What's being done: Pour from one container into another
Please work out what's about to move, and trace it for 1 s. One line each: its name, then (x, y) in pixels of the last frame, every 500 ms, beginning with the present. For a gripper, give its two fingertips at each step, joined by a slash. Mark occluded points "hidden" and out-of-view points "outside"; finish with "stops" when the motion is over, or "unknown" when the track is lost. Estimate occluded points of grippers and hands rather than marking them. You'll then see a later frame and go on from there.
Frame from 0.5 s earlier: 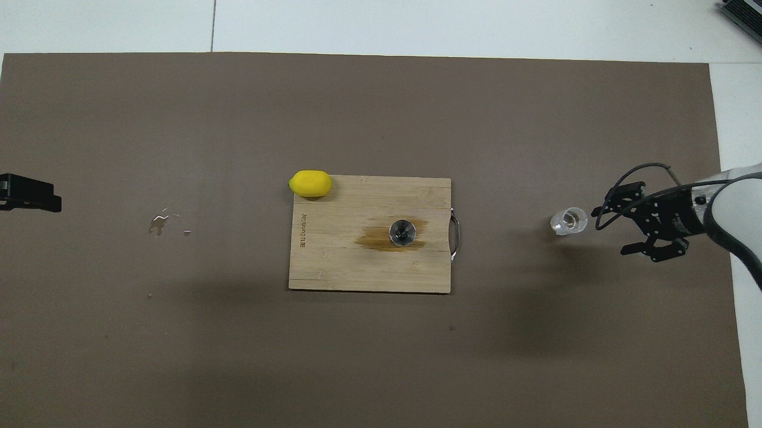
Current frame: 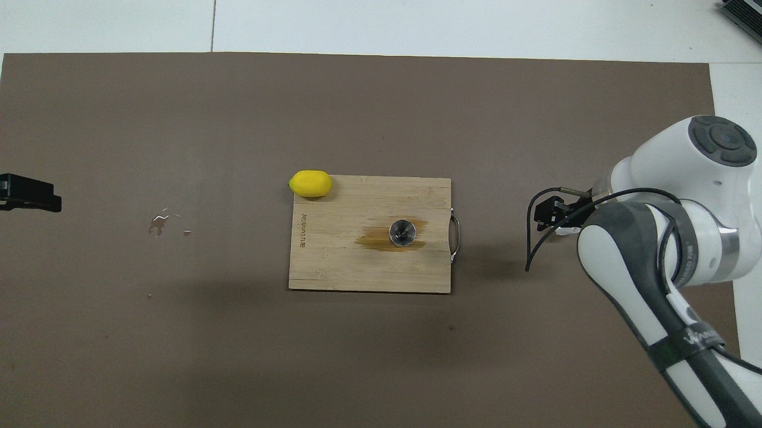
robot's right gripper: (588, 239)/(542, 226) (632, 209)/(576, 195) (677, 214)/(614, 197)

